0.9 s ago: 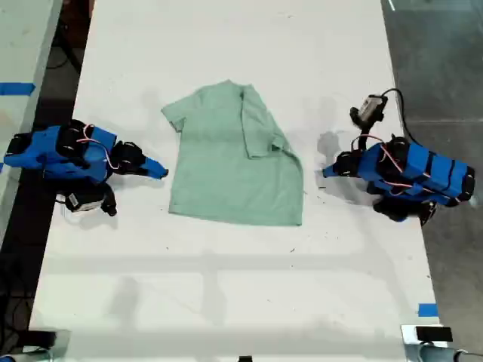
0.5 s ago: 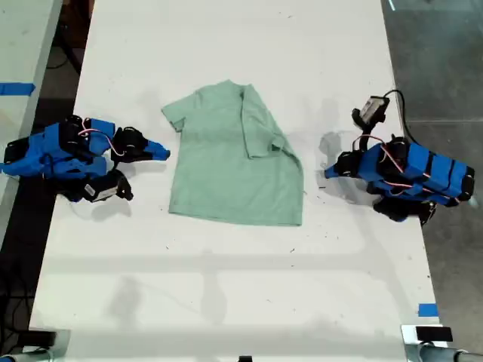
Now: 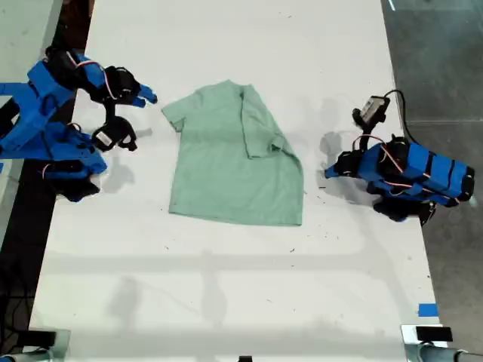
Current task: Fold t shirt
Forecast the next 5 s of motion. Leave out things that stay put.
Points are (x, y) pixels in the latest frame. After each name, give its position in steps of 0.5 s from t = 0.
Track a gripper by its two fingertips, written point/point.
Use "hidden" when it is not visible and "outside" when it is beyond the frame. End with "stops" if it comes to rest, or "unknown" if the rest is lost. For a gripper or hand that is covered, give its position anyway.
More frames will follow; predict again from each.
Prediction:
robot's left gripper: (152, 111)/(156, 110) (162, 105)/(171, 105) (167, 118)/(175, 118) (169, 117)/(169, 117) (198, 105)/(199, 105) (229, 139)/(234, 140) (215, 105)/(215, 105) (162, 117)/(162, 117) (168, 165)/(168, 165) (164, 174)/(165, 174) (165, 173)/(168, 172)

